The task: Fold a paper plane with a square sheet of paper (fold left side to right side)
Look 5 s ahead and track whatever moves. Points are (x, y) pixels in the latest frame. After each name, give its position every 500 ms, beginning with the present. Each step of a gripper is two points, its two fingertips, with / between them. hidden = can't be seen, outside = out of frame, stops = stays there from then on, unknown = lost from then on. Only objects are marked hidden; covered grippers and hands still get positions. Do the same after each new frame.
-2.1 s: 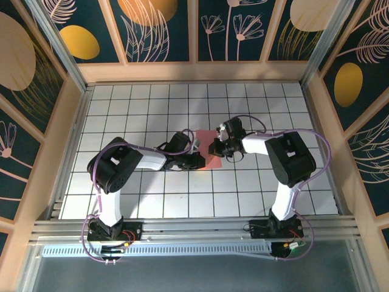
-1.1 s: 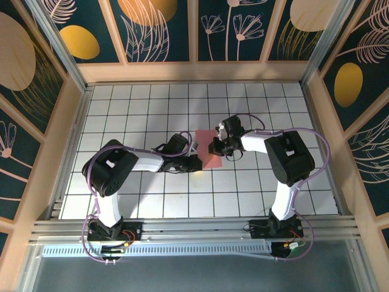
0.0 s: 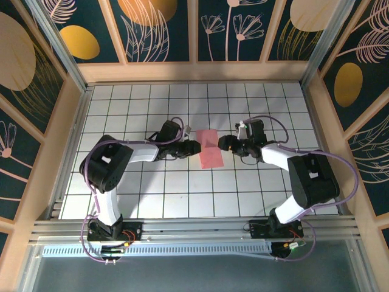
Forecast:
pink paper sheet: (210, 149) (210, 149) (205, 148) (204, 146) (204, 143) (212, 105) (213, 103) (210, 105) (201, 109) (193, 112) (190, 137)
robot's left gripper: (196, 152)/(201, 150) (201, 151)/(202, 150) (197, 148)/(197, 148) (196, 147)/(196, 147) (189, 146)/(194, 144) (176, 123)/(186, 119) (202, 125)/(205, 122) (206, 121)/(207, 120) (204, 122)/(204, 122) (189, 125)/(189, 125) (184, 148)/(184, 148)
robot's right gripper: (218, 144)/(228, 148) (218, 147)/(226, 150) (212, 145)/(220, 148) (203, 144)/(209, 147) (204, 142)/(204, 143) (217, 110)/(217, 110) (218, 106)/(218, 106) (217, 109)/(217, 109) (218, 112)/(221, 113) (244, 120)/(260, 123) (257, 126)/(274, 131)

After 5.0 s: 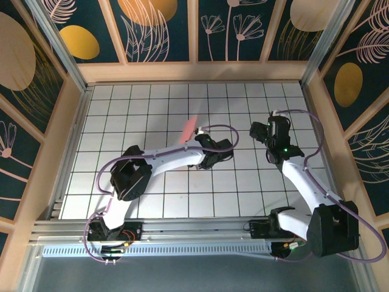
pink paper sheet: (190, 137) (194, 147) (198, 152) stops
robot's left gripper: (185, 148)/(185, 148) (195, 162)/(196, 162) (204, 159)/(212, 159) (199, 138)/(211, 135) (161, 137)/(173, 131) (162, 141)/(173, 136) (168, 146)/(177, 142) (182, 156)/(191, 152) (188, 158)/(193, 156) (191, 157)/(193, 156) (192, 154)/(192, 154)
robot's right gripper: (257, 126)/(274, 131) (254, 128)/(271, 133) (251, 130)/(268, 135) (239, 133)/(252, 137) (221, 144)/(228, 147) (209, 152)/(209, 152) (207, 155)/(207, 155) (207, 155)/(207, 155) (207, 155)/(207, 155) (207, 154)/(207, 155) (210, 146)/(216, 146)

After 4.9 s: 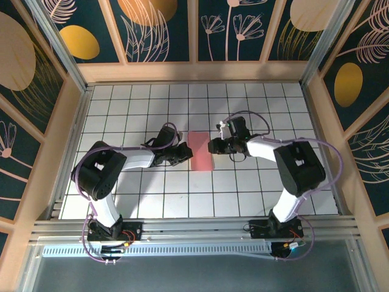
robot's left gripper: (192, 155)/(192, 155) (192, 157)/(192, 157) (192, 157)/(192, 157) (192, 157)/(192, 157) (185, 154)/(191, 151) (188, 140)/(190, 139) (196, 149)/(196, 149) stops
robot's right gripper: (208, 149)/(213, 149) (204, 168)/(214, 162) (200, 178)/(210, 167) (193, 170)/(199, 163) (197, 167)/(197, 167) (197, 170)/(197, 170) (195, 172)/(195, 172) (196, 166)/(196, 166) (202, 162)/(202, 162) stops

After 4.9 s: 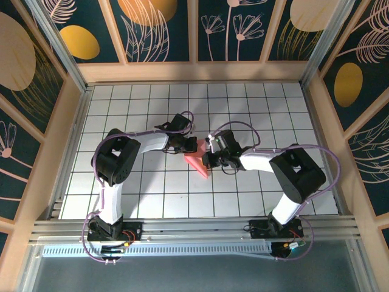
robot's left gripper: (194, 150)/(194, 150) (195, 150)/(195, 150) (195, 150)/(195, 150) (195, 150)/(195, 150) (195, 150)/(195, 150) (194, 149)/(197, 148) (185, 137)/(187, 137) (196, 156)/(197, 156) (198, 160)/(199, 159) (195, 162)/(196, 162) (194, 163)/(195, 163)

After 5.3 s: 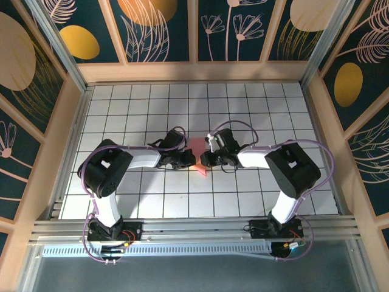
robot's right gripper: (201, 161)/(204, 160) (205, 154)/(208, 154) (201, 172)/(201, 172) (202, 174)/(202, 174) stops

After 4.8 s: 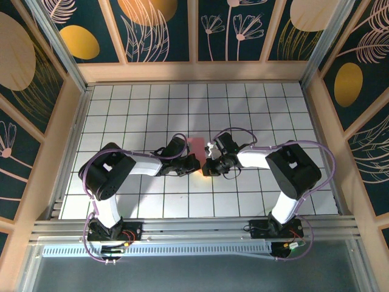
robot's left gripper: (199, 168)/(199, 168) (196, 164)/(196, 164) (188, 158)/(188, 158) (180, 154)/(180, 154) (169, 146)/(169, 146) (191, 158)/(191, 158) stops
robot's right gripper: (203, 175)/(203, 175) (201, 173)/(201, 173) (200, 172)/(200, 172) (199, 171)/(199, 171) (199, 171)/(199, 171) (199, 171)/(199, 171) (199, 171)/(199, 171) (201, 173)/(201, 173) (208, 175)/(208, 175) (198, 167)/(198, 167) (196, 168)/(196, 168)

